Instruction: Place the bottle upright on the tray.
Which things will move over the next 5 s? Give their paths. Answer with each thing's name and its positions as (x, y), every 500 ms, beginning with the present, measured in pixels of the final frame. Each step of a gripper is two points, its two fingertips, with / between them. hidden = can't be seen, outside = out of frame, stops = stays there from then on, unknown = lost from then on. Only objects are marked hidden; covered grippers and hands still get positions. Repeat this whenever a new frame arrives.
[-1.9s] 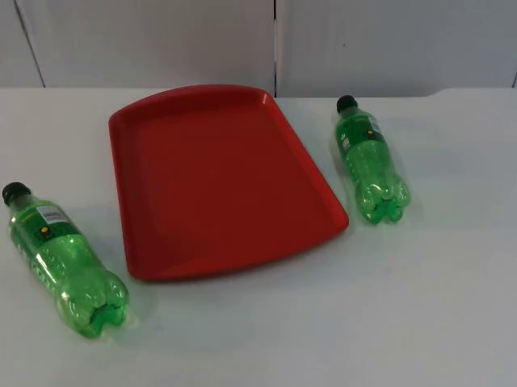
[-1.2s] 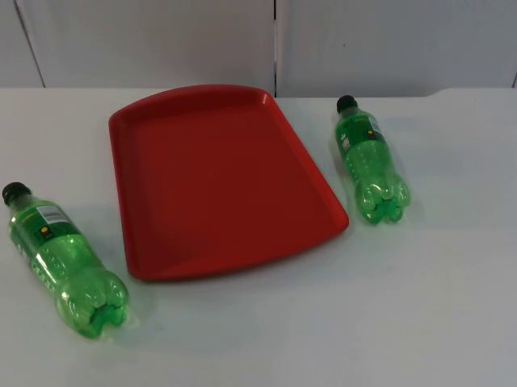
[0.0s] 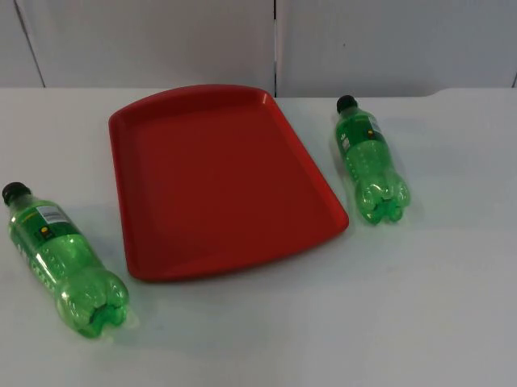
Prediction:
robot's left gripper: outside outside outside outside/(35, 122) outside/(51, 179) outside/(67, 185) outside/(73, 208) (5, 261)/(80, 224) (13, 267)/(85, 230) (14, 273)/(86, 237) (32, 269)/(70, 249)

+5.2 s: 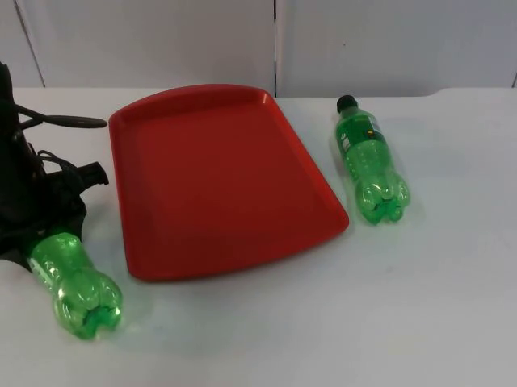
green plastic soda bottle: (61, 261) (52, 120) (34, 2) hidden (152, 19) (172, 49) (155, 72) (156, 78) stops
robot's left gripper: (34, 268)/(72, 248) (52, 142)/(88, 123) outside outside outside outside/(196, 2) (141, 39)/(171, 42) (150, 42)/(180, 46) (143, 44)/(192, 50) (157, 61)/(204, 68) (148, 76)/(195, 81)

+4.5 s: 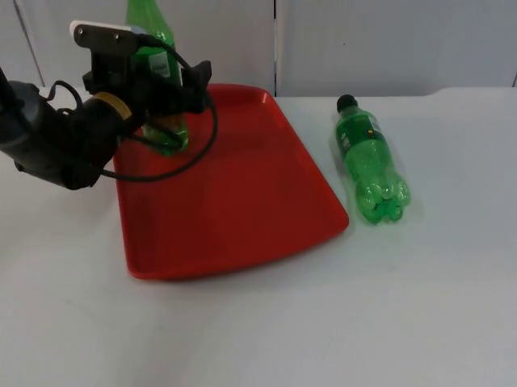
robot's left gripper: (157, 61)/(204, 68) (148, 76)/(195, 81) (124, 95)/(176, 100) (94, 96)/(151, 101) (21, 0)/(97, 8) outside outside outside outside outside outside

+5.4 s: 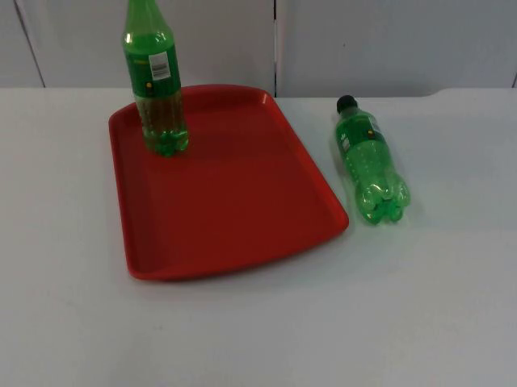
robot's right gripper: outside outside outside outside outside outside outside outside outside outside (374, 58)/(441, 66)

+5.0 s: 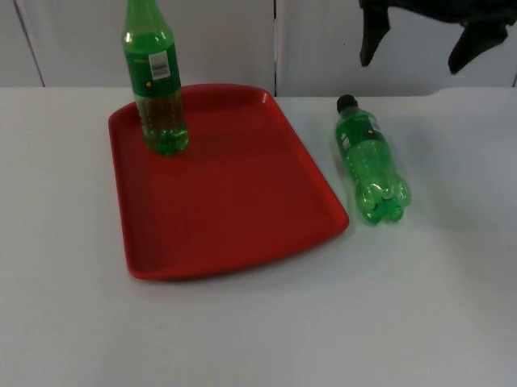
green plastic soda bottle: (370, 160) (370, 160) (370, 160) (370, 160) (371, 158) (377, 143) (394, 18) (444, 0) (395, 12) (345, 24) (293, 47)
robot's right gripper: (374, 58)/(441, 66) (348, 111)/(408, 118) (335, 149)/(391, 156) (333, 145)/(386, 155) (344, 150)/(373, 157) (344, 128)/(373, 135) outside outside outside outside outside

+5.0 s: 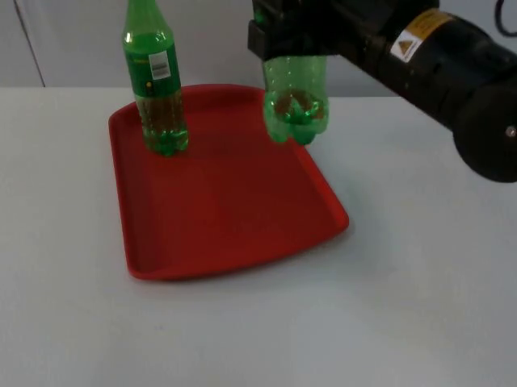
green plastic soda bottle: (293, 47) (241, 60) (225, 71) (224, 87) (217, 108) (210, 128) (217, 131) (233, 131) stops
robot's right gripper: outside (192, 23)/(228, 5) (208, 29)/(242, 20) (180, 61)/(211, 43) (177, 103)/(205, 84) (178, 111)/(206, 91) (186, 120)/(214, 99) (205, 167)/(247, 134) (236, 172)/(280, 142) (257, 187)/(303, 161) (286, 194)/(334, 171)

